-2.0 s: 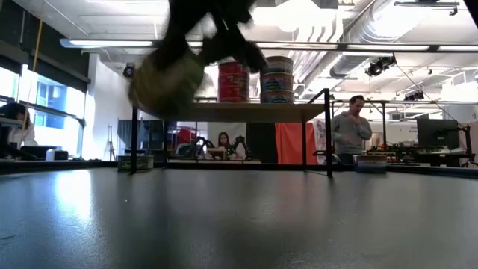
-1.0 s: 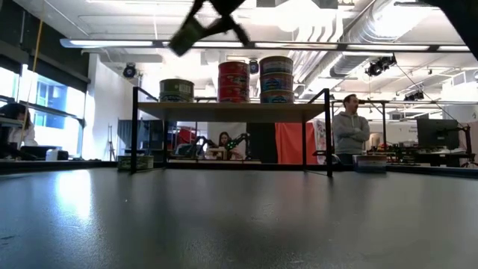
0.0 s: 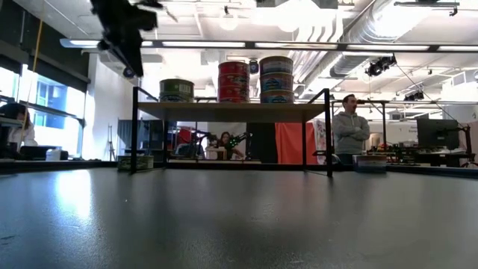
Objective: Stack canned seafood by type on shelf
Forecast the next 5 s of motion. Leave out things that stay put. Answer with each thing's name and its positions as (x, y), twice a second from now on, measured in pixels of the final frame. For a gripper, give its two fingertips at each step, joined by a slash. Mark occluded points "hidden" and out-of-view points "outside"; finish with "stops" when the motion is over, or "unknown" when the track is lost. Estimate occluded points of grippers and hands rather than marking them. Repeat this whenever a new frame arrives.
green tuna can: hidden hidden hidden hidden hidden hidden hidden (321, 12) (321, 28) (318, 19) (321, 15)
green tuna can: (176, 87) (176, 87) (182, 88) (189, 89) (199, 90) (204, 91) (205, 91) (205, 91) (205, 91) (207, 91) (212, 91)
green tuna can: (176, 99) (176, 99) (182, 100) (189, 101) (198, 101) (204, 102) (205, 102) (205, 102) (205, 102) (207, 102) (212, 102)
red seafood can: (234, 69) (234, 69) (235, 69) (235, 70) (236, 70) (238, 70) (239, 70) (239, 70) (239, 70) (240, 70) (245, 70)
red seafood can: (234, 81) (234, 81) (235, 82) (235, 82) (236, 82) (238, 83) (239, 83) (239, 83) (239, 83) (240, 83) (245, 83)
red seafood can: (233, 96) (233, 96) (234, 96) (235, 96) (236, 96) (238, 96) (238, 96) (238, 96) (238, 96) (240, 96) (245, 96)
left gripper: (142, 75)/(140, 76) (151, 89)/(149, 90) (159, 97)/(157, 98) (168, 104)/(166, 104) (179, 104)/(176, 104) (179, 103)/(177, 103) (177, 99)/(175, 99) (177, 95)/(174, 95) (180, 104)/(178, 104) (189, 104)/(187, 104) (195, 104)/(192, 104)
right gripper: outside outside outside outside outside outside outside (316, 4)/(336, 2) (315, 20)/(337, 14) (312, 10)/(334, 6) (314, 6)/(336, 3)

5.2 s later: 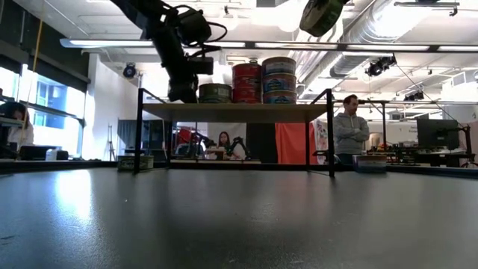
green tuna can: (322, 13) (314, 13) (220, 22) (193, 51) (179, 72) (179, 81) (179, 84) (178, 86) (177, 89) (179, 92) (182, 95)
left gripper: (197, 105)/(195, 105) (185, 99)/(183, 99) (168, 28)/(166, 28) outside outside outside outside outside outside outside outside
right gripper: (314, 4)/(337, 2) (308, 2)/(330, 2) (222, 11)/(232, 28) (193, 38)/(205, 53) (180, 61)/(189, 72) (181, 70)/(186, 82) (180, 72)/(186, 86) (178, 74)/(186, 90) (175, 76)/(186, 93) (179, 80)/(191, 99) (186, 83)/(201, 101)

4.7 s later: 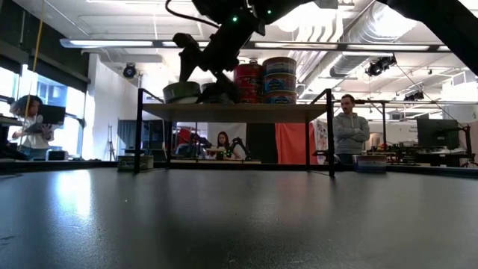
left gripper: outside outside outside outside outside outside outside outside (124, 2)/(122, 3) (124, 41)/(121, 41) (128, 86)/(126, 87)
right gripper: (181, 83)/(195, 102) (190, 84)/(205, 101) (186, 54)/(209, 70) (196, 66)/(210, 75) (197, 91)/(200, 92) (192, 96)/(195, 97) (184, 99)/(187, 99) (219, 62)/(222, 63) (281, 56)/(284, 56) (336, 64)/(340, 65) (366, 70)/(370, 71)

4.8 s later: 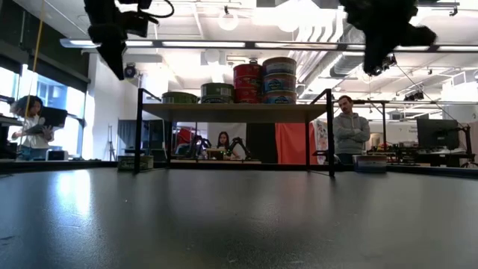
green tuna can: (179, 99) (180, 99) (185, 99) (197, 99) (208, 99) (211, 99) stops
green tuna can: (135, 163) (135, 163) (135, 163) (135, 163) (135, 163) (135, 163) (134, 163) (130, 163) (117, 163) (104, 164) (100, 164)
green tuna can: (217, 90) (218, 90) (223, 90) (234, 90) (243, 90) stops
green tuna can: (217, 101) (218, 101) (223, 101) (234, 101) (243, 102) stops
red seafood can: (249, 71) (249, 71) (254, 71) (264, 72) (273, 73) stops
red seafood can: (249, 84) (249, 84) (254, 84) (264, 84) (273, 85) stops
red seafood can: (249, 96) (249, 96) (254, 97) (264, 97) (273, 97) stops
blue and pink can: (279, 66) (280, 66) (285, 67) (296, 68) (305, 69) stops
blue and pink can: (279, 83) (280, 83) (285, 83) (296, 85) (305, 86) stops
blue and pink can: (280, 99) (281, 99) (285, 99) (297, 100) (305, 100) stops
wooden shelf with black frame: (235, 124) (236, 124) (241, 124) (254, 125) (264, 125) stops
left gripper: (123, 79)/(121, 80) (136, 97)/(134, 97) (149, 108)/(147, 108) (163, 109)/(160, 109) (166, 108)/(164, 108) (147, 120)/(145, 120) (130, 142)/(128, 142) (126, 152)/(124, 152) (114, 155)/(112, 155) (108, 149)/(106, 149) (113, 144)/(111, 145)
right gripper: (365, 72)/(369, 74) (368, 65)/(372, 67) (369, 61)/(373, 63) (368, 60)/(372, 63) (367, 60)/(371, 63) (365, 59)/(369, 61) (362, 56)/(365, 58) (357, 51)/(360, 54) (354, 49)/(357, 52) (352, 44)/(355, 47) (339, 32)/(342, 35)

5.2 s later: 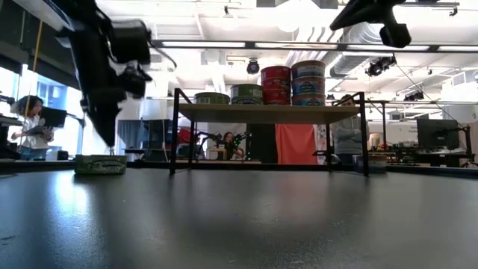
green tuna can: (100, 164) (101, 165) (138, 172) (215, 173) (217, 173) (214, 173) (220, 173) (210, 168) (200, 164) (187, 160) (168, 155)
left gripper: (113, 146)/(111, 146) (114, 158)/(111, 158) (154, 155)/(150, 155) (205, 130)/(204, 130) (60, 182)/(72, 177) (171, 166)/(174, 163) (173, 162)/(176, 159) (172, 159)/(176, 155) (171, 155)/(176, 152) (166, 146)/(172, 142) (147, 112)/(152, 108)
right gripper: (330, 27)/(332, 30) (320, 32)/(322, 36) outside (336, 35)/(340, 39) (301, 182)/(308, 188) (261, 177)/(267, 182) (260, 173)/(265, 177) (247, 162)/(253, 167) (234, 152)/(240, 156) (221, 137)/(227, 141) (203, 102)/(210, 109)

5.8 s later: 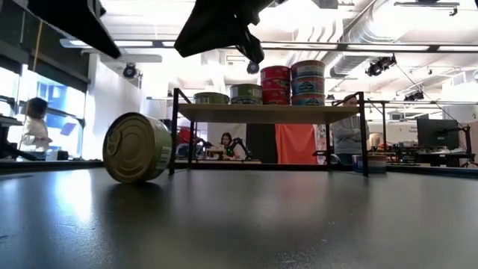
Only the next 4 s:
green tuna can: (137, 148) (141, 148) (148, 148) (150, 148) (150, 148) (146, 145) (196, 54) (207, 56) (217, 59)
left gripper: (116, 58)/(120, 55) (106, 121)/(110, 119) (118, 125)/(122, 122) (103, 97)/(107, 94) (99, 80)/(103, 77) (98, 67)/(102, 64) (102, 9)/(105, 6) (131, 11)/(134, 7) (160, 13)/(163, 9)
right gripper: (175, 46)/(183, 56) (176, 54)/(187, 67) (167, 68)/(185, 88) (150, 92)/(180, 114) (145, 124)/(177, 131) (137, 126)/(167, 126) (187, 37)/(209, 42) (205, 40)/(220, 51) (223, 43)/(230, 60)

